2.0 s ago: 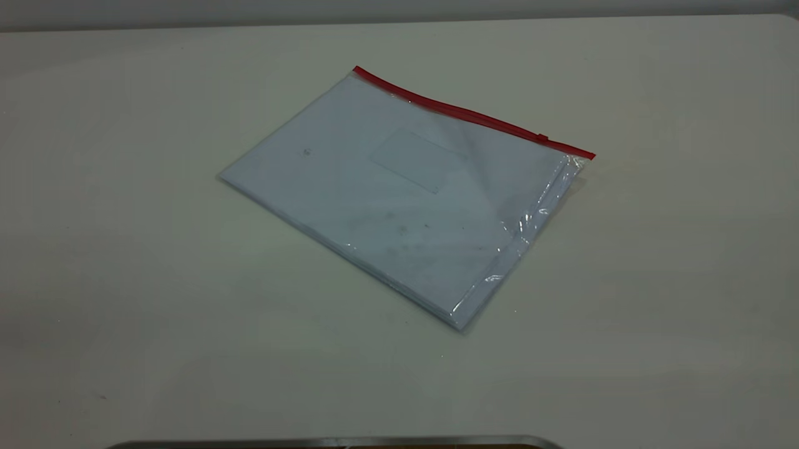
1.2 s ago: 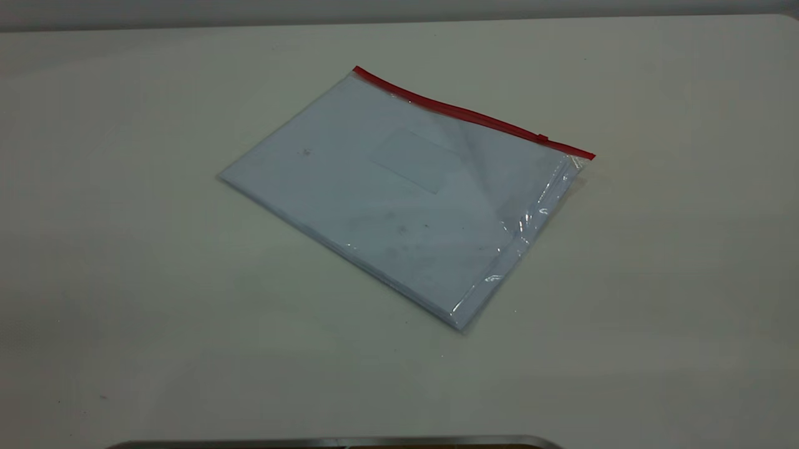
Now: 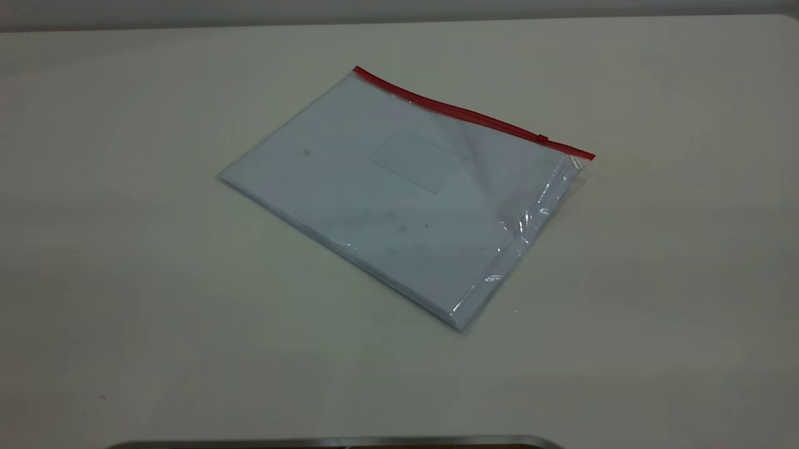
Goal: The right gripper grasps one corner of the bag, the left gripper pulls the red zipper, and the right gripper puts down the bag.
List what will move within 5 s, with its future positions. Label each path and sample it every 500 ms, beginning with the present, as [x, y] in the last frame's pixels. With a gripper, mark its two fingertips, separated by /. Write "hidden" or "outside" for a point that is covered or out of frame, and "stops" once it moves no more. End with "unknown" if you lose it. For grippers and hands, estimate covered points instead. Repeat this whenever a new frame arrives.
clear plastic bag with red zipper: [409, 190] [409, 190] [409, 190] [409, 190] [409, 190] [409, 190] [404, 191] [387, 197] [369, 202] [349, 208] [343, 208]
robot's left gripper: outside outside outside outside [204, 23]/[243, 26] [207, 20]/[247, 22] [207, 16]/[248, 19] [221, 11]/[257, 19] [345, 42]/[370, 62] [398, 74]/[417, 99] [417, 82]/[432, 111]
robot's right gripper: outside outside [696, 79]/[747, 90] [576, 111]/[612, 125] [566, 141]/[594, 157] [560, 175]/[585, 190] [529, 160]/[550, 174] [521, 150]/[522, 150] [492, 123]/[492, 123] [452, 133]/[452, 132] [450, 128]/[450, 127]

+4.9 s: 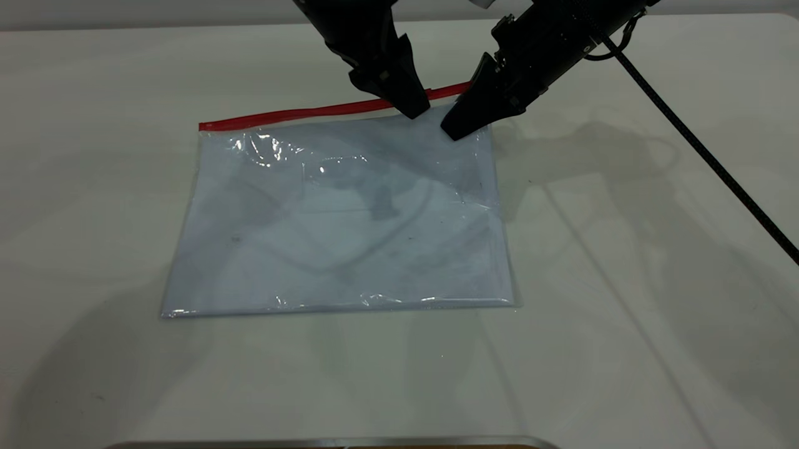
clear plastic bag with red zipper: [343, 208] [344, 208] [369, 197] [394, 186] [426, 176] [447, 176] [446, 192] stops
robot's left gripper: [411, 79]/[425, 108] [427, 90]/[438, 114] [432, 98]/[433, 102] [427, 90]/[428, 92] [368, 79]/[369, 81] [299, 95]/[300, 97] [279, 72]/[296, 86] outside outside outside outside
robot's right gripper: [450, 128]/[450, 127] [449, 128]/[449, 127] [449, 129]/[449, 128] [470, 106]/[471, 105] [542, 79]/[542, 79] [558, 78]/[559, 77] [565, 68]/[585, 64] outside outside outside outside

